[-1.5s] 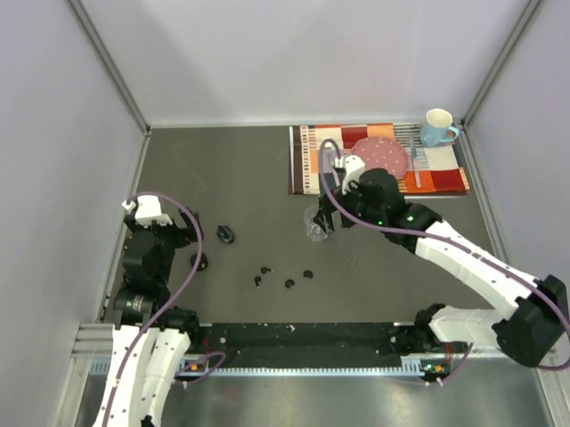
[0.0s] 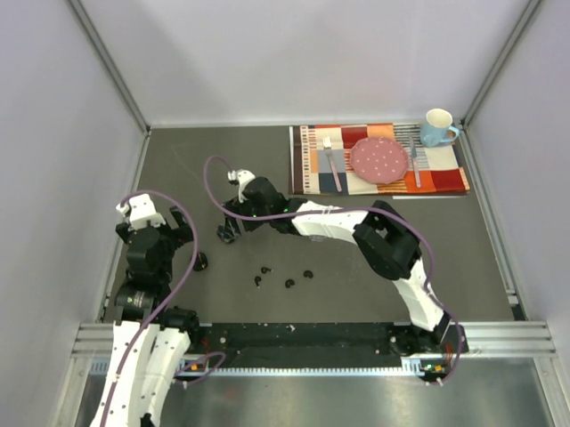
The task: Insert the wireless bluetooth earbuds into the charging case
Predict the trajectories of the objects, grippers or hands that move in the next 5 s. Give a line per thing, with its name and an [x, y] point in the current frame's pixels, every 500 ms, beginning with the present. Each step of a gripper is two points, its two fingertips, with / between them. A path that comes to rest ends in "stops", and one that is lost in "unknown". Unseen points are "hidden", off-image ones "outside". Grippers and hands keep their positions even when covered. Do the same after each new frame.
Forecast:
black oval charging case: [225, 234] [225, 234] [225, 234] [225, 234] [226, 234] [230, 233] [244, 228] [276, 209] [305, 217] [320, 234] [328, 237]
robot's left gripper: [148, 228]/[181, 217] [144, 229]/[178, 217] [144, 229]/[178, 217] [144, 229]/[178, 217] [144, 229]/[177, 217] [141, 230]/[175, 217] [141, 230]/[175, 217] [176, 202]/[208, 198] [215, 209]/[239, 214] [236, 227]/[253, 230] [240, 234]/[256, 237]
robot's right gripper: [225, 231]/[242, 219] [218, 243]/[233, 232] [218, 241]/[232, 230] [221, 240]/[231, 231] [223, 238]/[231, 233] [229, 241]/[236, 235] [238, 232]/[245, 226] [277, 206]/[285, 199] [311, 234]/[320, 228] [318, 242]/[326, 234] [330, 244]/[337, 235]

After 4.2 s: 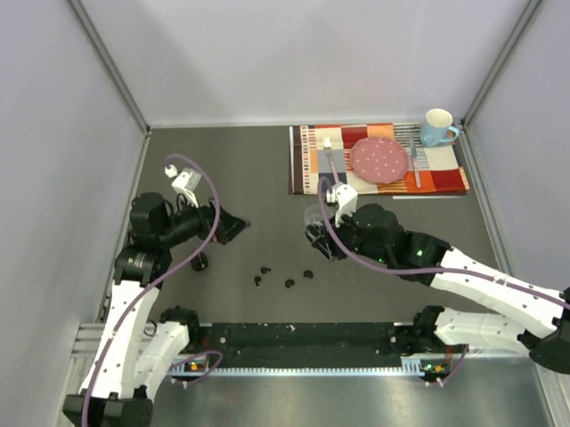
black oval charging case: [314, 232] [325, 236] [330, 237] [328, 237] [323, 235] [318, 234] [317, 234] [318, 235] [313, 231] [299, 220] [293, 221]
robot's left gripper: [228, 216]/[248, 221] [239, 233]/[254, 237] [243, 236]/[259, 239] [251, 229]/[272, 235] [275, 228]/[288, 234] [299, 236]/[309, 242] [310, 239]/[317, 243] [315, 239]/[319, 241] [317, 239]/[320, 241] [297, 221]/[302, 224] [289, 221]/[293, 227]
robot's right gripper: [314, 241]/[323, 234] [324, 247]/[331, 238] [332, 246]/[339, 236] [329, 239]/[336, 229] [322, 240]/[329, 230] [317, 242]/[323, 231] [315, 245]/[321, 234] [315, 244]/[321, 233] [314, 246]/[326, 228] [323, 234]/[351, 219] [321, 218]/[339, 222]

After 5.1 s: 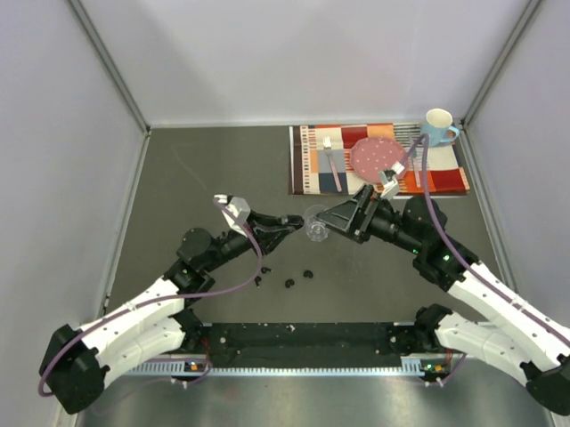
black oval charging case: [292, 222] [295, 216] [296, 219] [293, 217] [292, 216] [293, 217] [294, 220] [295, 226] [292, 227] [293, 230] [293, 233]
robot's left gripper: [289, 220]/[294, 226] [293, 214]/[297, 221] [295, 216]/[299, 224] [294, 215]/[298, 222] [295, 215]/[299, 222] [298, 215]/[301, 222] [299, 218]/[303, 224] [299, 227]/[302, 233] [290, 227]/[293, 233] [291, 230]/[294, 237] [294, 239]/[297, 246]
robot's right gripper: [316, 214]/[327, 223] [305, 209]/[308, 227] [297, 210]/[298, 224] [297, 213]/[297, 222] [297, 212]/[297, 221] [299, 212]/[300, 220] [300, 214]/[302, 221] [299, 216]/[306, 229] [307, 227]/[319, 232] [302, 232]/[315, 237] [296, 221]/[306, 229]

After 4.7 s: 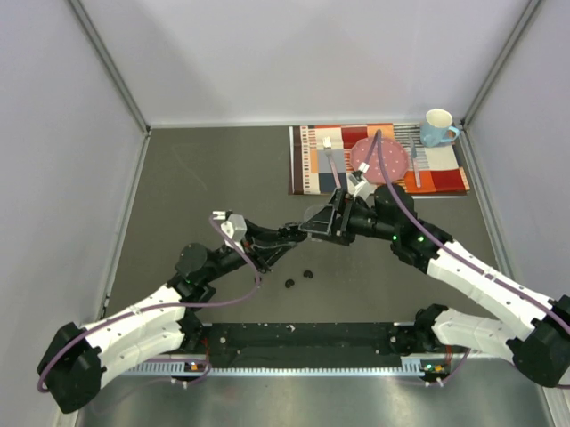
black oval charging case: [294, 232] [292, 233] [287, 227] [286, 226] [288, 225] [289, 226] [283, 226] [274, 229] [272, 233] stops
robot's left gripper: [293, 235]/[296, 242] [290, 233]/[294, 240] [286, 228]/[290, 235] [287, 230]/[291, 237] [289, 229]/[292, 236] [291, 230]/[295, 238] [282, 228]/[286, 235] [266, 226]/[271, 233] [272, 236]/[276, 243] stops
robot's right gripper: [300, 227]/[312, 234] [295, 223]/[304, 231] [296, 227]/[301, 233] [293, 229]/[295, 233] [294, 228]/[296, 231] [297, 229]/[299, 232] [300, 232]/[308, 236] [320, 242]/[326, 244] [319, 258]/[327, 259] [322, 267]/[328, 268] [312, 264]/[318, 264]

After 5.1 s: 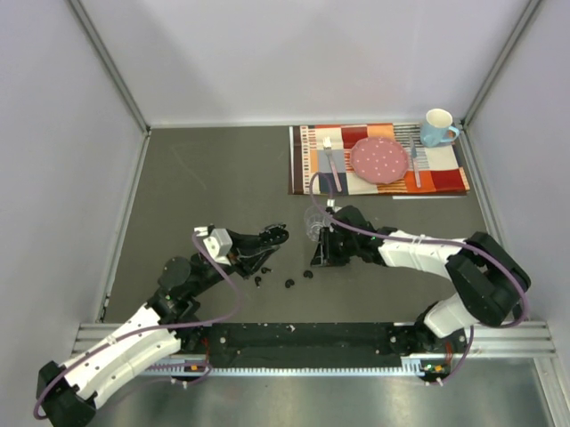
black oval charging case: [274, 235] [278, 236] [277, 236] [277, 236] [277, 236] [276, 235] [276, 235] [279, 237] [284, 242] [292, 249] [298, 254]
black earbud: [308, 274] [308, 274] [307, 275] [306, 275] [305, 275] [305, 276] [309, 271] [315, 256] [322, 252] [315, 255] [310, 255]
robot's left gripper: [274, 237]/[279, 244] [277, 239]/[281, 246] [276, 239]/[281, 245] [276, 238]/[281, 245] [276, 239]/[281, 245] [276, 238]/[280, 245] [275, 237]/[279, 244] [277, 239]/[281, 246] [283, 245]/[287, 252] [293, 253]/[295, 261] [296, 256]/[297, 265]
robot's right gripper: [311, 264]/[317, 264] [307, 269]/[312, 269] [306, 271]/[310, 271] [306, 270]/[309, 270] [306, 270]/[307, 270] [307, 271]/[307, 271] [310, 267]/[310, 267] [318, 245]/[318, 245] [326, 248]/[326, 248] [315, 253]/[315, 253] [313, 252]/[313, 252]

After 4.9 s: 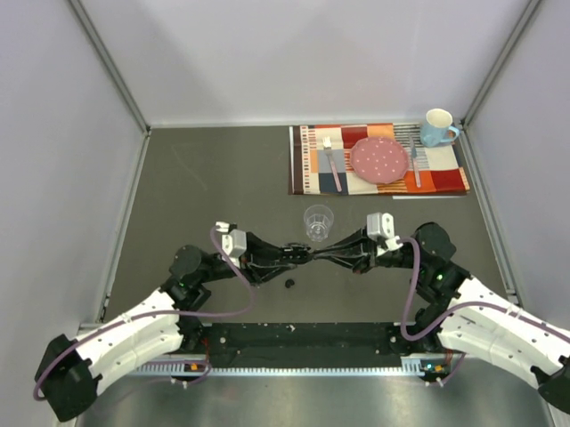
black oval charging case: [297, 254] [298, 256] [299, 256] [299, 256] [297, 251] [296, 247] [293, 246] stops
robot's left gripper: [295, 255]/[296, 264] [298, 258]/[298, 266] [298, 258]/[299, 267] [298, 257]/[299, 266] [297, 253]/[298, 262] [295, 249]/[297, 257] [290, 246]/[293, 255] [288, 244]/[291, 252] [287, 243]/[290, 251] [290, 245]/[292, 253] [291, 248]/[293, 256]
robot's right gripper: [314, 252]/[314, 252] [311, 252]/[311, 252] [310, 251]/[310, 251] [308, 254]/[308, 254] [308, 253]/[308, 251] [312, 247]/[315, 234] [316, 227]/[325, 215] [295, 235]/[300, 228] [296, 246]/[303, 235] [294, 246]/[301, 237] [293, 237]/[301, 229]

